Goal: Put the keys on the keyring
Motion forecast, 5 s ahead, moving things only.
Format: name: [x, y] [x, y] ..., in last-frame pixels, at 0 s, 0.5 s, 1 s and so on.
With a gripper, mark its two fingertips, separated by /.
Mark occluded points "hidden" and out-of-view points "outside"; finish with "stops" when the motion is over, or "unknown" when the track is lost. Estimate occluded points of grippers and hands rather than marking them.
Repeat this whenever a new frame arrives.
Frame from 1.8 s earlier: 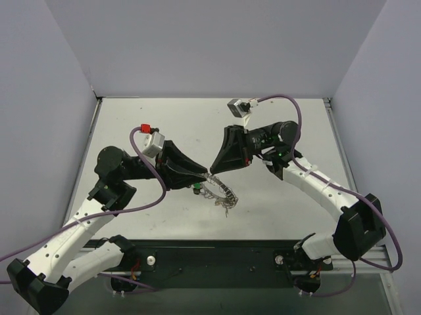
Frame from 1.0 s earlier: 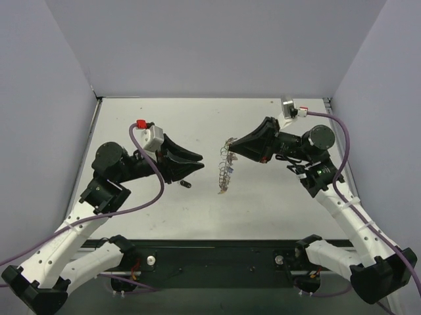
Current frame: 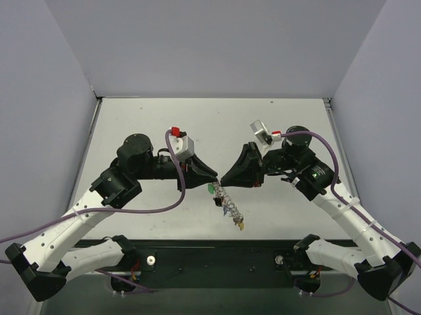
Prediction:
large keyring with tagged keys: [226, 202] [224, 199] [221, 194] [217, 192] [219, 195] [223, 195] [220, 193] [221, 194] [216, 189] [222, 193] [208, 180]
robot's left gripper: [217, 174]/[218, 178] [219, 177]/[219, 181] [217, 180]/[218, 184] [220, 176]/[220, 180] [221, 173]/[222, 182] [221, 171]/[222, 177] [223, 173]/[223, 174] [222, 172]/[222, 172] [214, 170]/[214, 170] [215, 176]/[215, 176] [208, 169]/[208, 169]
robot's right gripper: [221, 183]/[220, 180] [222, 182]/[221, 179] [222, 179]/[222, 176] [222, 178]/[221, 175] [223, 178]/[222, 175] [222, 178]/[222, 175] [222, 176]/[222, 174] [224, 176]/[224, 170] [231, 172]/[232, 157] [227, 168]/[229, 154] [225, 167]/[227, 153]

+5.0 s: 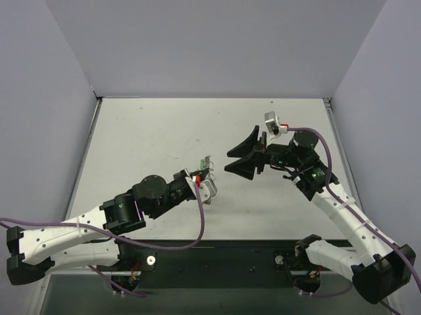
large keyring with tagged keys: [207, 180] [215, 190] [220, 198] [222, 203] [222, 204] [222, 203] [223, 185] stops
robot's left gripper: [208, 169]/[208, 169] [217, 173]/[217, 173] [221, 185]/[221, 185] [222, 187]/[222, 187] [222, 186]/[222, 186] [215, 169]/[222, 188] [201, 148]/[208, 163] [215, 157]/[214, 174] [221, 155]/[221, 167] [227, 158]/[227, 166] [228, 159]/[228, 166]
robot's right gripper: [225, 167]/[227, 153] [225, 171]/[225, 158] [226, 186]/[225, 173] [225, 190]/[224, 179] [223, 187]/[222, 184] [223, 185]/[222, 182] [226, 172]/[226, 169] [229, 166]/[228, 163] stops

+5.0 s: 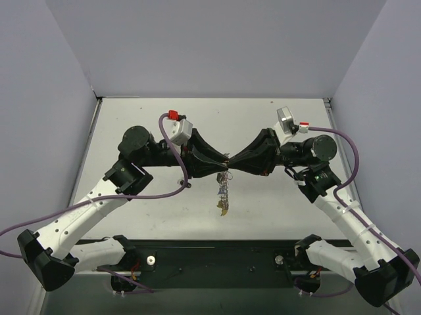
large keyring with tagged keys: [224, 184] [224, 185] [224, 185] [224, 186] [223, 185] [224, 183] [224, 188] [212, 188] [182, 174] [152, 170] [144, 166]
robot's left gripper: [228, 159]/[228, 166] [224, 152]/[225, 168] [224, 155]/[224, 163] [226, 155]/[226, 164] [227, 158]/[228, 165] [228, 161]/[228, 161] [221, 169]/[221, 169] [215, 174]/[215, 174] [176, 154]/[176, 154] [133, 151]/[133, 151] [131, 155]/[131, 155]
robot's right gripper: [228, 164]/[227, 161] [228, 165]/[227, 162] [228, 165]/[228, 162] [228, 165]/[228, 162] [228, 165]/[228, 162] [230, 169]/[228, 158] [236, 172]/[239, 146] [229, 166]/[237, 143] [220, 146]/[236, 138] [195, 160]/[209, 157] [181, 180]/[188, 178]

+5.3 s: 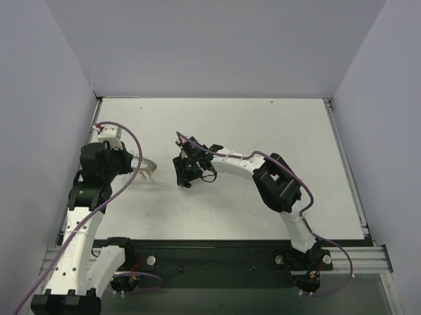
large keyring with tagged keys: [143, 166] [147, 174] stops
key with black tag: [185, 182] [185, 184] [194, 187] [202, 189] [200, 188] [198, 188] [196, 188] stops
robot's right gripper: [179, 184]/[186, 181] [179, 182]/[183, 181] [187, 185]/[189, 184] [201, 190]/[203, 188] [199, 193]/[208, 188] [193, 191]/[202, 186] [193, 189]/[199, 186] stops

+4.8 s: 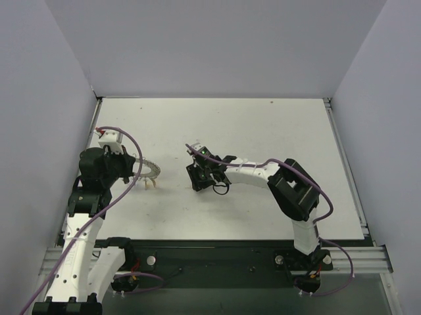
large keyring with tagged keys: [145, 170] [150, 171] [147, 172] [145, 173] [150, 171] [149, 171] [149, 172] [149, 173] [159, 175] [168, 177] [164, 173]
key with black tag: [195, 187] [194, 187] [198, 189] [202, 196] [200, 194] [200, 194] [201, 194] [204, 194] [207, 200] [210, 207] [213, 214]
robot's left gripper: [133, 158]/[133, 158] [133, 158]/[133, 158] [133, 158]/[133, 158] [134, 158]/[134, 158] [134, 158]/[134, 158] [134, 158]/[134, 158] [134, 158]/[134, 158] [134, 158]/[134, 158] [148, 156]/[148, 156] [157, 159]/[157, 159] [156, 159]/[156, 159]
robot's right gripper: [194, 188]/[201, 185] [194, 188]/[196, 187] [194, 187]/[196, 186] [203, 194]/[205, 192] [205, 197]/[210, 193] [199, 194]/[210, 187] [201, 191]/[205, 188] [204, 188]/[206, 187] [209, 176]/[211, 175] [209, 204]/[210, 203] [204, 202]/[211, 192]

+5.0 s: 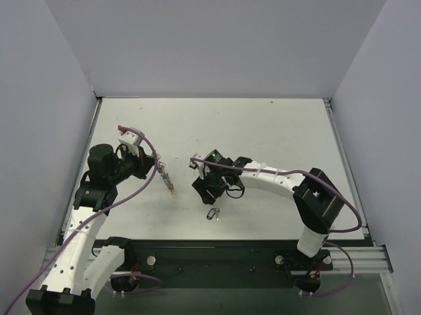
key with black tag: [213, 214] [213, 214] [213, 214] [213, 215] [214, 217] [214, 217] [214, 218] [210, 213] [209, 213] [208, 212] [207, 207]
robot's right gripper: [204, 203]/[212, 193] [208, 201]/[214, 195] [212, 209]/[218, 205] [212, 211]/[218, 208] [213, 211]/[217, 208] [213, 211]/[216, 209] [213, 210]/[214, 209] [211, 204]/[213, 203] stops

